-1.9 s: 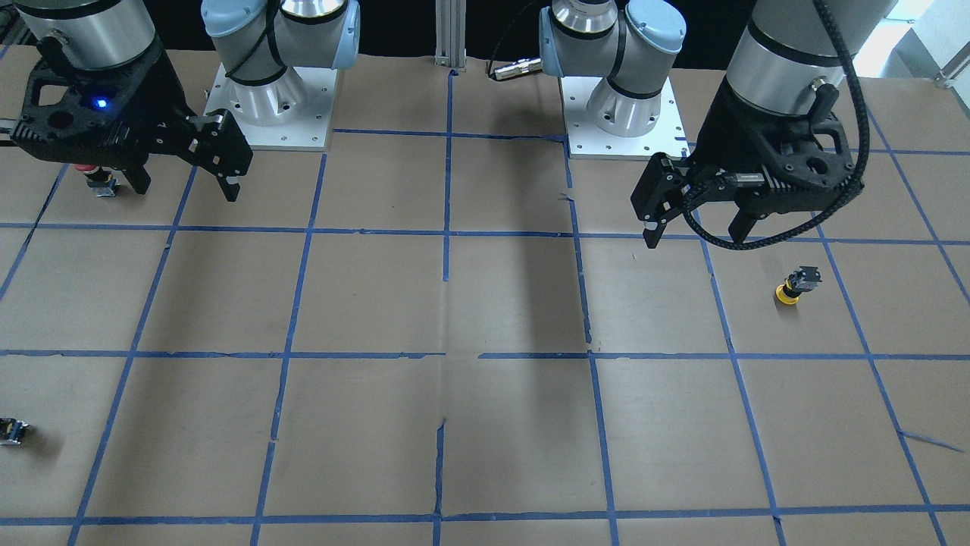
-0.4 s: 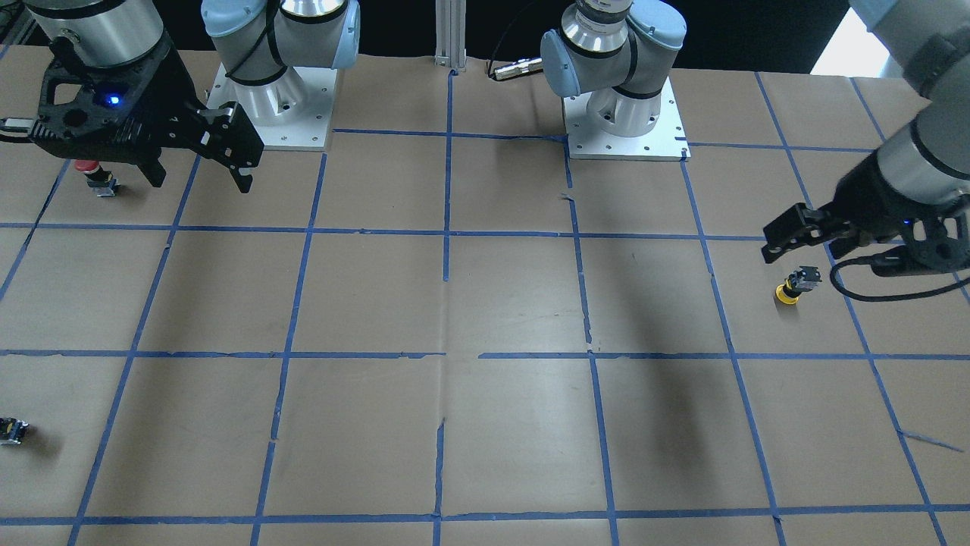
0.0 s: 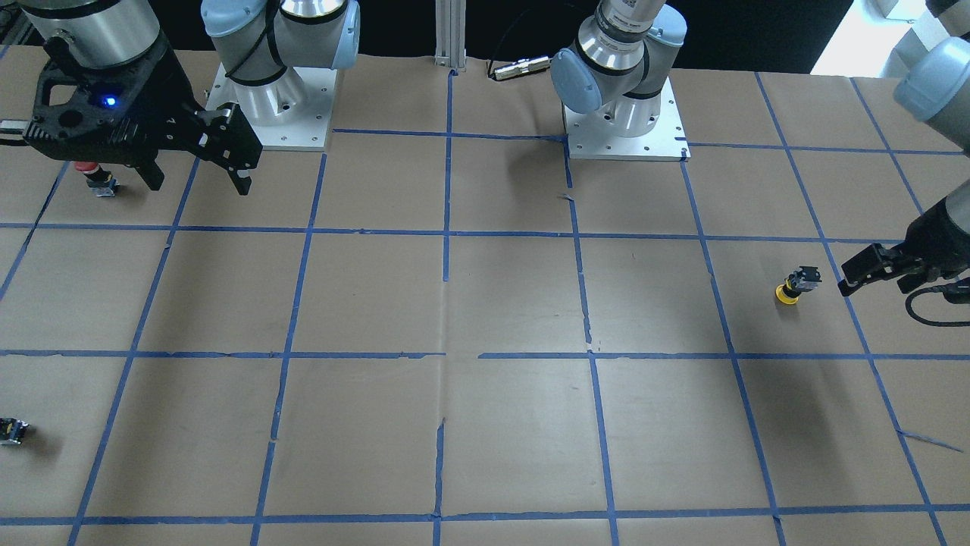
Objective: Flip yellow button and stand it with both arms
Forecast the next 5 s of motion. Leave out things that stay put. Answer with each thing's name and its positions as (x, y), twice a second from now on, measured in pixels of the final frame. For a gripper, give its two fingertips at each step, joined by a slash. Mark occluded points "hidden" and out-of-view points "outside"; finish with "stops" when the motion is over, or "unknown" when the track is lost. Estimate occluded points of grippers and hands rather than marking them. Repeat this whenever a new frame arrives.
yellow push button: (797, 285) (797, 285) (797, 285) (798, 285) (798, 285) (780, 281) (722, 269) (664, 257) (571, 187) (463, 92) (420, 51)
robot's left gripper: (897, 287)/(842, 290) (859, 293)/(809, 292) (823, 289)/(775, 284) (829, 281)/(781, 279) (830, 279)/(785, 279) (817, 281)/(796, 282) (808, 276)/(788, 275) (712, 264)/(693, 254) (539, 203)/(522, 180) (448, 99)/(441, 63) (419, 52)/(418, 12)
robot's right gripper: (244, 188)/(164, 185) (250, 185)/(171, 182) (258, 183)/(181, 182) (259, 184)/(181, 182) (258, 184)/(181, 183) (258, 184)/(180, 183) (258, 185)/(180, 183) (250, 187)/(173, 186) (205, 182)/(125, 186) (140, 158)/(70, 180) (169, 96)/(142, 132)

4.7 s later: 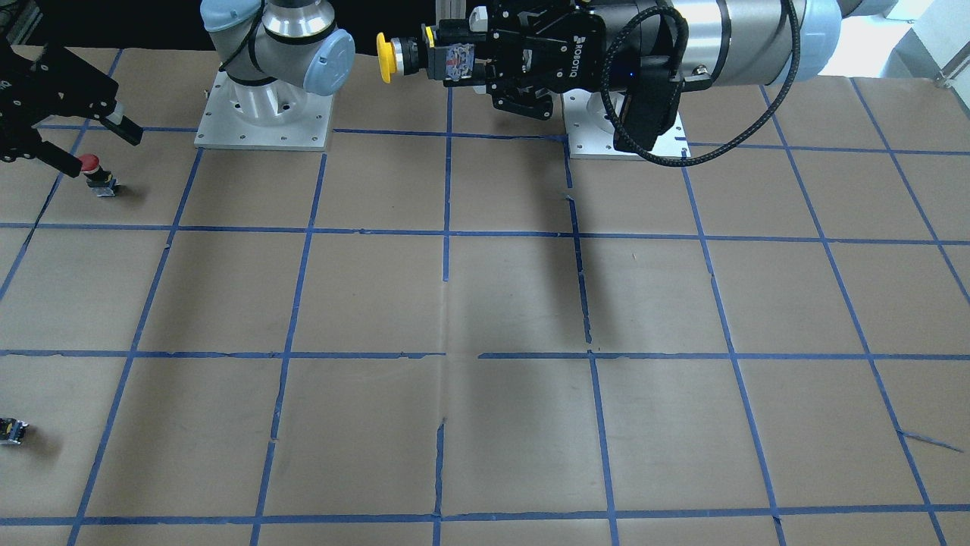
yellow push button: (426, 59) (416, 47) (406, 36) (403, 40) stops
robot's left gripper: (437, 77)/(434, 39) (415, 49)/(415, 9) (413, 49)/(413, 11) (414, 59)/(413, 22) stops
robot's right gripper: (141, 141)/(84, 170) (181, 73)/(167, 112) (173, 46)/(194, 95) (204, 24)/(235, 76) (253, 31)/(272, 84) (319, 45)/(324, 97) (361, 35)/(357, 85) (374, 16)/(368, 64) (375, 5)/(369, 55) (373, 13)/(368, 62) (381, 29)/(378, 56)

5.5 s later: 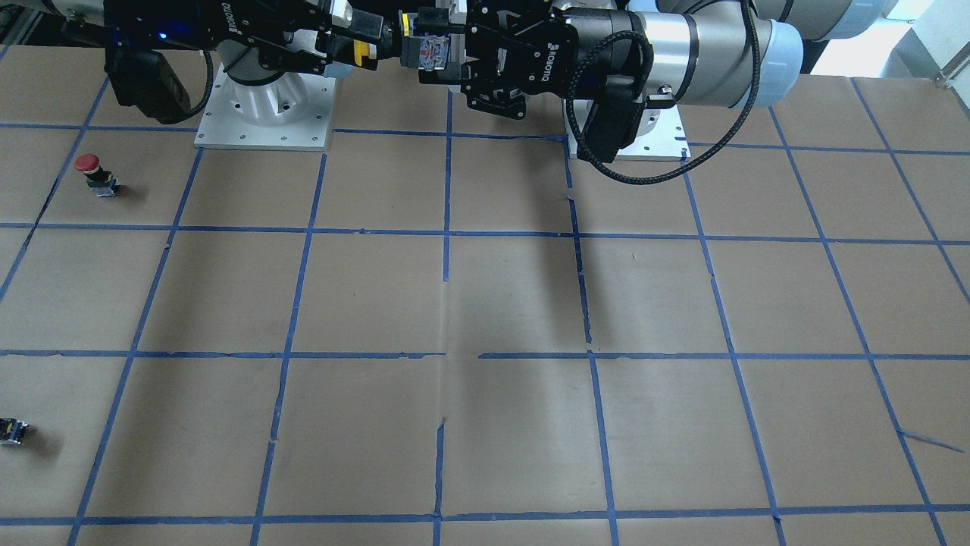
yellow push button: (400, 45) (390, 54) (342, 101) (267, 159) (195, 206) (124, 253) (67, 277) (43, 283) (50, 281) (56, 281) (59, 281)
robot's left gripper: (413, 69)/(412, 26) (425, 89)/(425, 8) (460, 137)/(455, 70) (520, 249)/(498, 217) (593, 298)/(549, 290) (685, 245)/(627, 251) (704, 200)/(640, 207) (695, 198)/(629, 204) (721, 203)/(651, 204) (717, 214)/(643, 212) (711, 211)/(638, 209)
robot's right gripper: (380, 31)/(377, 55) (380, 32)/(377, 55) (335, 93)/(323, 105) (243, 176)/(218, 176) (187, 237)/(161, 228) (129, 257)/(105, 244) (62, 280)/(37, 269) (45, 286)/(21, 278) (54, 283)/(31, 275) (57, 282)/(35, 275) (66, 288)/(33, 277)

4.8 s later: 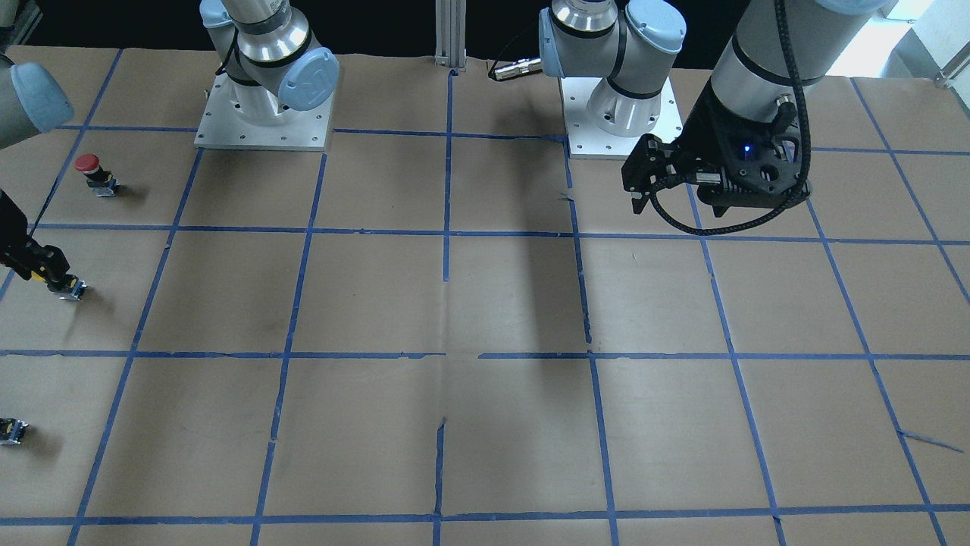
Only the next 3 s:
robot's right gripper: (62, 286)/(36, 277) (61, 288)/(11, 272) (24, 275)/outside (22, 209)/outside (131, 185)/(48, 183) (244, 177)/(161, 179) (310, 200)/(229, 200)

